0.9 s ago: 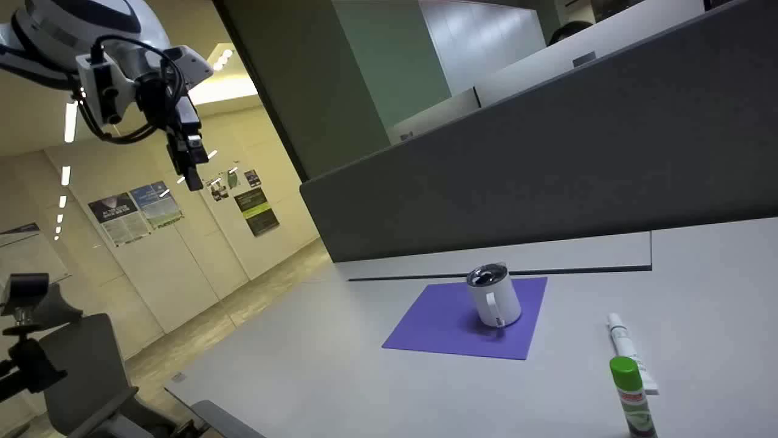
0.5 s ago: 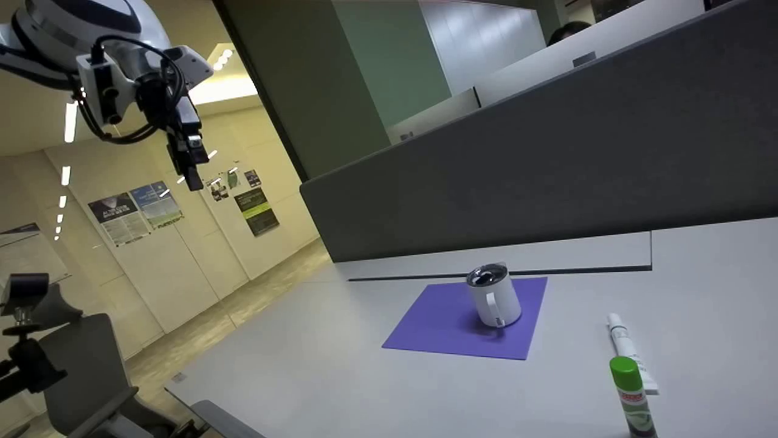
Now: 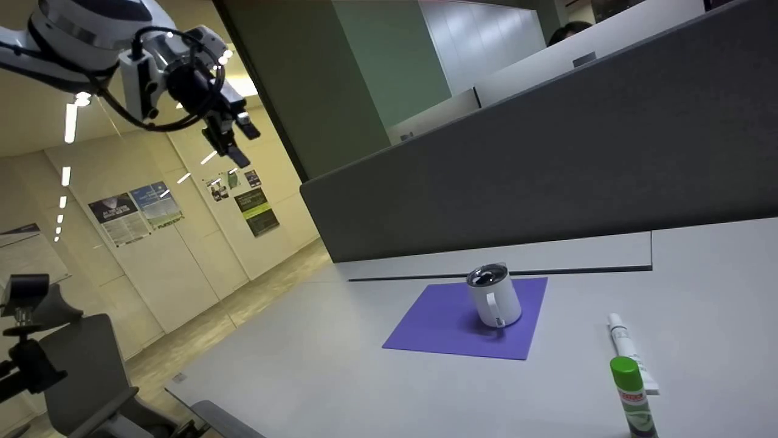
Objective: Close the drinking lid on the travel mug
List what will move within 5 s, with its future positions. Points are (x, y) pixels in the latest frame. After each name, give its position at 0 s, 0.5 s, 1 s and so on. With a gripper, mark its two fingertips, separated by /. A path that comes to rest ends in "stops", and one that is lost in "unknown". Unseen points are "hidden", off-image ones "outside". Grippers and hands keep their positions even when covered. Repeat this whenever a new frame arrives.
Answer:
black two-finger gripper: (244, 165)/(254, 136) (346, 121)/(376, 88) (406, 148)/(449, 116) (429, 171)/(466, 144) (453, 193)/(483, 173) (470, 213)/(494, 199) (476, 229)/(491, 221) (481, 246)/(489, 242) (485, 255)/(488, 254) (486, 263)/(489, 262) (485, 271)/(489, 270)

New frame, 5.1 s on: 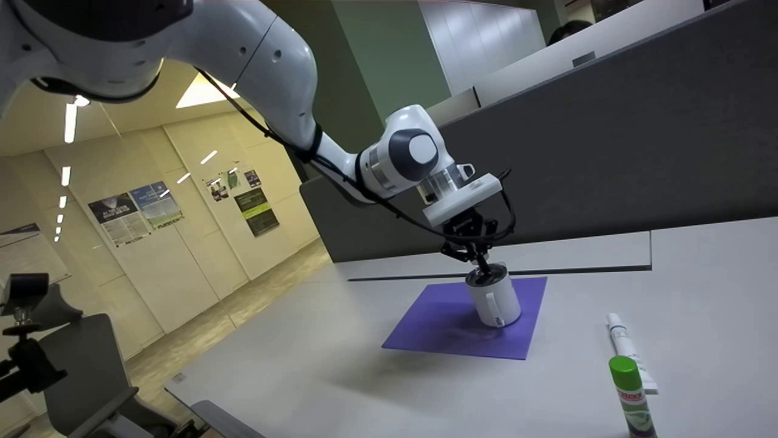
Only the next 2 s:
black two-finger gripper: (485, 273)/(489, 271) (484, 274)/(487, 273) (483, 276)/(486, 275) (486, 263)/(494, 260) (468, 238)/(492, 229)

